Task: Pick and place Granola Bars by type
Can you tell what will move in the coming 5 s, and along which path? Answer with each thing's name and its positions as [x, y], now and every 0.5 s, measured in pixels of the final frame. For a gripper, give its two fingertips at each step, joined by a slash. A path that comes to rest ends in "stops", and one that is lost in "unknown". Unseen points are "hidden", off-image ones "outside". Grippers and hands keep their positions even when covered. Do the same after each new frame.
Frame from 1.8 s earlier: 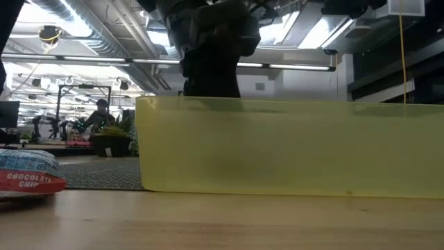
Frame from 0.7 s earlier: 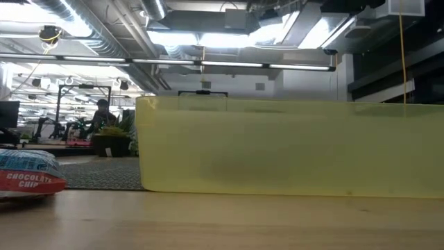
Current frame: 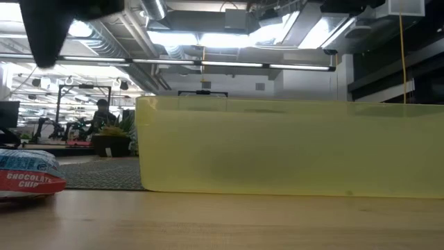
blue and red chocolate chip granola bar: [26, 174] [26, 174] [11, 174] [7, 181] [14, 69] hidden hidden [227, 3] [238, 42] [240, 102] [237, 151]
robot's left gripper: [46, 70]/outside [76, 143]/[3, 142] [33, 171]/outside outside outside outside outside outside [254, 29]/[255, 25] [252, 89]/[254, 86] [248, 137]/[249, 134]
robot's right gripper: [326, 5]/[322, 9] [326, 6]/[323, 12] [326, 6]/[323, 12] [326, 6]/[323, 12] [326, 7]/[323, 12] [326, 7]/[323, 12] [326, 7]/[323, 12] [326, 7]/[323, 12] [326, 7]/[323, 13] [328, 11]/[325, 16] [330, 16]/[327, 21]

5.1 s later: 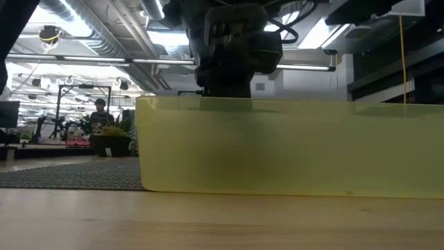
blue and red chocolate chip granola bar: [236, 160] [236, 167] stops
grey wrapped granola bar: hidden hidden hidden hidden hidden hidden hidden hidden hidden [260, 36] [269, 17]
robot's left gripper: [248, 137]/[249, 135] [246, 139]/[252, 131] [277, 65]/[291, 45] [268, 53]/[280, 40] [239, 109]/[244, 106] [236, 146]/[237, 145] [231, 157]/[233, 156] [232, 157]/[232, 156] [250, 102]/[250, 102] [253, 36]/[253, 36] [262, 18]/[262, 18]
robot's right gripper: [331, 18]/[328, 23] [332, 20]/[328, 24] [332, 20]/[328, 24] [328, 22]/[326, 25] [321, 32]/[321, 34] [319, 39]/[321, 41] [319, 43]/[322, 44] [319, 45]/[321, 45] [319, 46]/[322, 47] [312, 38]/[315, 42] [291, 0]/[291, 14]

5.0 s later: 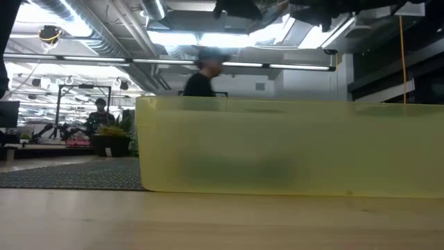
grey wrapped granola bar: [269, 17] [273, 10] [271, 7] [273, 8] [280, 11] [290, 38] [292, 79] hidden hidden hidden hidden
robot's left gripper: [262, 18]/[262, 18] [266, 9]/[266, 9] [271, 2]/[271, 2] [272, 0]/outside outside outside [261, 1]/outside [261, 1]/outside [261, 1]/outside [260, 2]/outside [248, 16]/[255, 13]
robot's right gripper: [291, 0]/[291, 14] outside/[277, 10] outside/[277, 5] outside outside [289, 37]/[290, 39] [290, 86]/[290, 87] [295, 128]/[296, 129] [296, 141]/[298, 141] [294, 136]/[296, 137] [294, 84]/[292, 89]

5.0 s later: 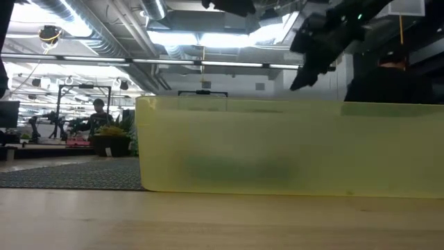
white and red granola bar: hidden hidden hidden hidden hidden hidden hidden hidden [295, 54] [303, 17] [298, 6]
robot's left gripper: [248, 16]/[255, 13] [245, 19]/[252, 17] [246, 19]/[253, 16] [246, 19]/[253, 16] [246, 19]/[253, 16] [246, 18]/[253, 15] [247, 17]/[254, 15] [247, 17]/[253, 15] [243, 19]/[251, 17] [261, 6]/outside outside
robot's right gripper: [294, 84]/[292, 89] [301, 77]/[297, 83] [313, 120]/[305, 126] [315, 143]/[308, 147] [321, 159]/[314, 161] [317, 161]/[312, 162] [314, 161]/[313, 161] [301, 126]/[300, 126] [320, 52]/[321, 52] [317, 20]/[317, 21] [304, 4]/[303, 5]

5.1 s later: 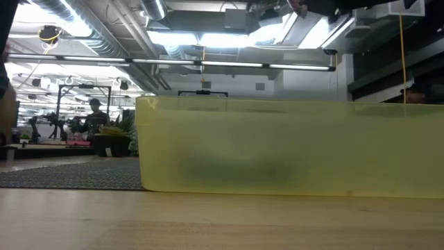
white and red granola bar: [297, 5] [291, 2] [288, 2] [285, 2] [285, 2] [285, 4] [273, 7] [260, 4] hidden hidden [248, 81]
robot's left gripper: outside outside outside outside outside outside outside outside outside outside [283, 74]/[285, 72]
robot's right gripper: [301, 5]/[301, 5] outside outside outside outside outside outside/[321, 2] outside/[341, 1] outside outside outside

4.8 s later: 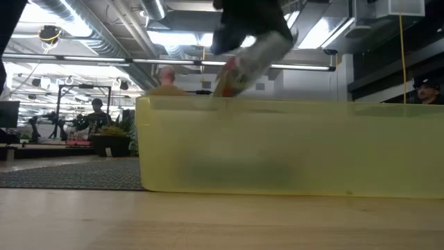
white and red granola bar: [251, 66] [244, 104] [236, 163] stops
robot's left gripper: [285, 44]/[287, 40] [277, 88]/[279, 85] [271, 94]/[280, 81] [291, 52]/[305, 31] [290, 19]/[303, 2] [263, 53]/[274, 45] [266, 98]/[276, 89] [273, 130]/[281, 123] [272, 155]/[280, 151] [273, 162]/[280, 161] [274, 162]/[277, 161]
robot's right gripper: outside outside outside outside/[366, 8] outside [409, 9]/[385, 23] [380, 15]/[362, 27] [377, 18]/[361, 29] stops

